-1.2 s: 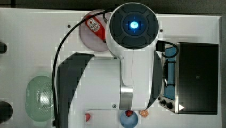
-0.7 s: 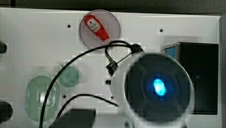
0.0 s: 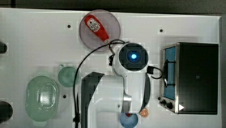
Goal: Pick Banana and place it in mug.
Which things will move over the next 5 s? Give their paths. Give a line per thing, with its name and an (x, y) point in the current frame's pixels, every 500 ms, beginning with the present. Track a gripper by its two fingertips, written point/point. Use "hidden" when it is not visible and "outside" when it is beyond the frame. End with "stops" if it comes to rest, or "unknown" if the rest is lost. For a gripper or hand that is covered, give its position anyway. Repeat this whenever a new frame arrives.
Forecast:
yellow peeled banana: hidden (117, 76) (117, 76) hidden hidden hidden hidden hidden (78, 73) (74, 75) (72, 76)
gripper: (127, 80)/(115, 65) (128, 84)/(119, 71) (124, 83)/(115, 71) (117, 84)/(111, 75) (118, 79)/(115, 74) (124, 81)/(120, 76) (125, 76)/(120, 69) (96, 80)/(92, 74) (64, 89)/(60, 83) (63, 88)/(60, 82) (69, 84)/(64, 74)

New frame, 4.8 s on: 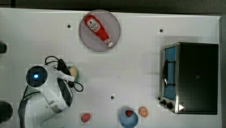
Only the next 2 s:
gripper: (65, 84)/(62, 78) (69, 83)/(63, 69) (68, 86)/(62, 71) (93, 76)/(84, 55) (137, 74)/(124, 51)

